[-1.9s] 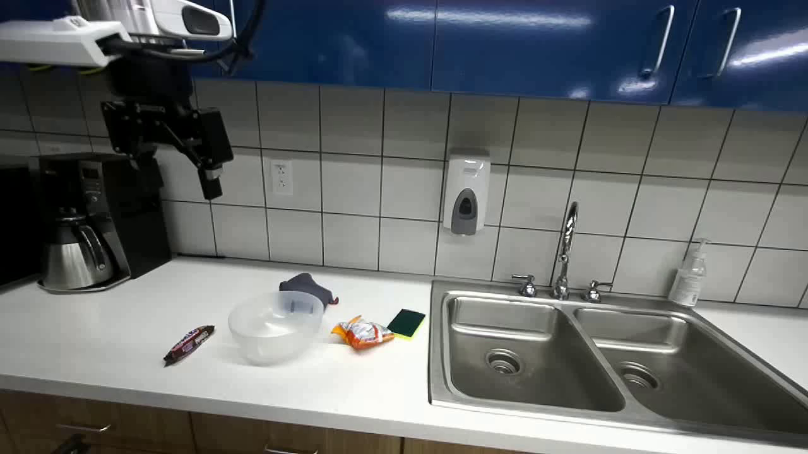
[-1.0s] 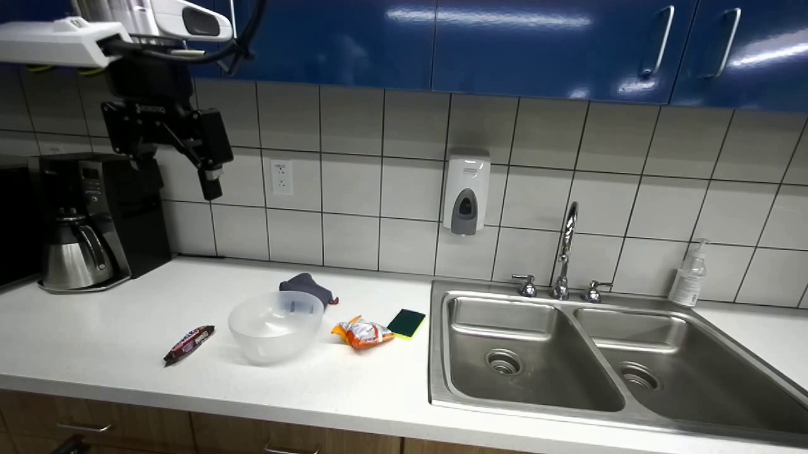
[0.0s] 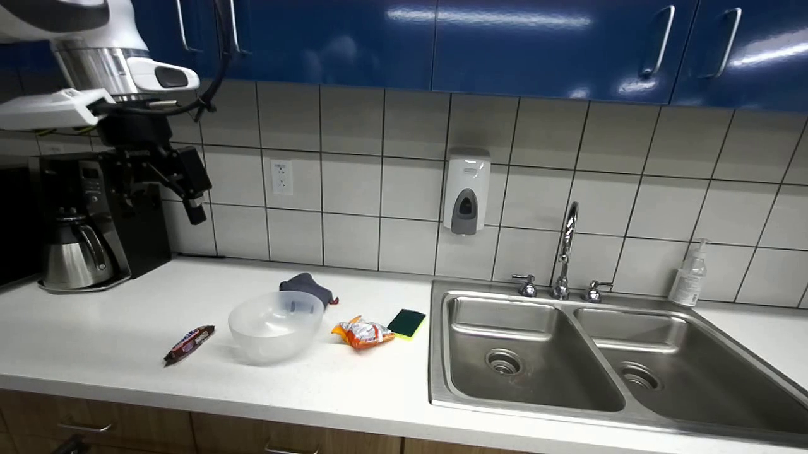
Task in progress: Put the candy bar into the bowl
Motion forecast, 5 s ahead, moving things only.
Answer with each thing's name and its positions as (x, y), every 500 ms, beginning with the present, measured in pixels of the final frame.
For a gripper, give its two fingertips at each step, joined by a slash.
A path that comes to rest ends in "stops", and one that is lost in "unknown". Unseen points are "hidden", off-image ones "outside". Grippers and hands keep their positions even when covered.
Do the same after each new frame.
gripper: (197, 222)/(150, 221) (200, 236)/(152, 237) (202, 244)/(158, 246) (189, 257)/(149, 258) (186, 277)/(148, 278) (189, 296)/(152, 297) (189, 312)/(152, 313) (186, 324)/(151, 322) (191, 327)/(156, 325) (192, 329)/(158, 327) (209, 337)/(177, 335)

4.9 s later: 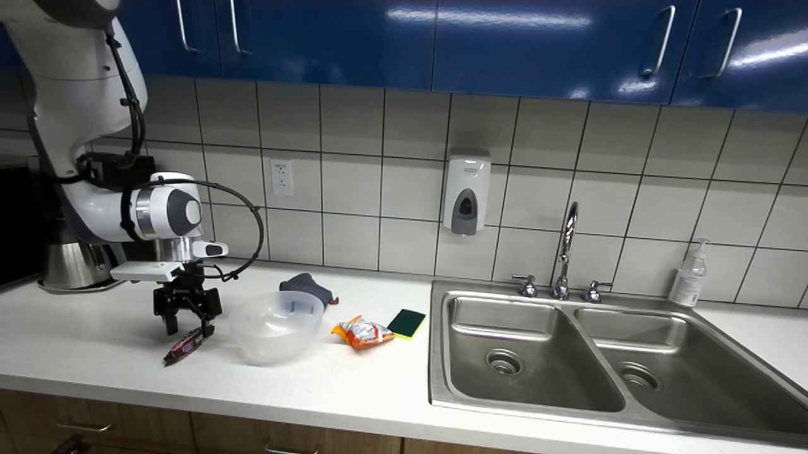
brown wrapped candy bar: (189, 344) (190, 344) (191, 343) (192, 343) (191, 338) (190, 329) (189, 315) (199, 303) (228, 301) (254, 304) (269, 312)
gripper: (207, 336)/(174, 334) (213, 337)/(180, 335) (215, 337)/(186, 336) (210, 338)/(199, 337) (211, 336)/(202, 336) (206, 325)/(198, 324) (206, 308)/(199, 308) (213, 296)/(206, 295) (247, 295)/(241, 294) (272, 296)/(267, 294) (288, 305)/(284, 304)

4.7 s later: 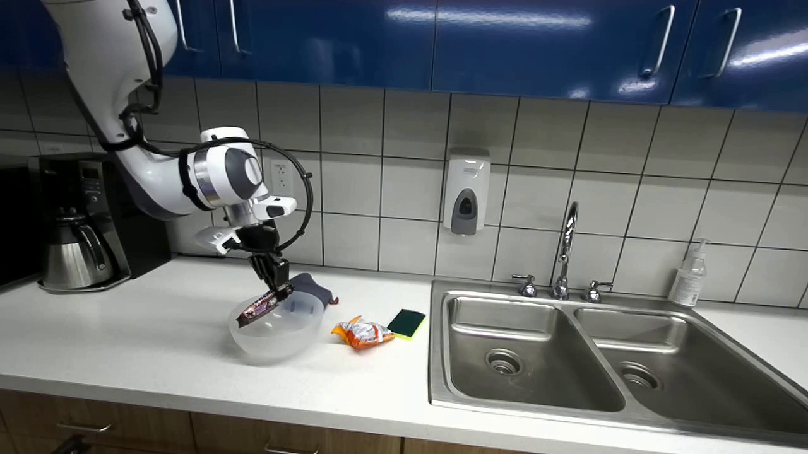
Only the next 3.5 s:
brown wrapped candy bar: (264, 305) (273, 317) (282, 328) (283, 331) stops
gripper: (281, 299)/(277, 297) (291, 313)/(286, 311) (294, 329)/(289, 327) (299, 331)/(283, 322) (290, 318)/(271, 309) (284, 305)/(265, 297) (259, 298)/(237, 291) (228, 305)/(201, 301)

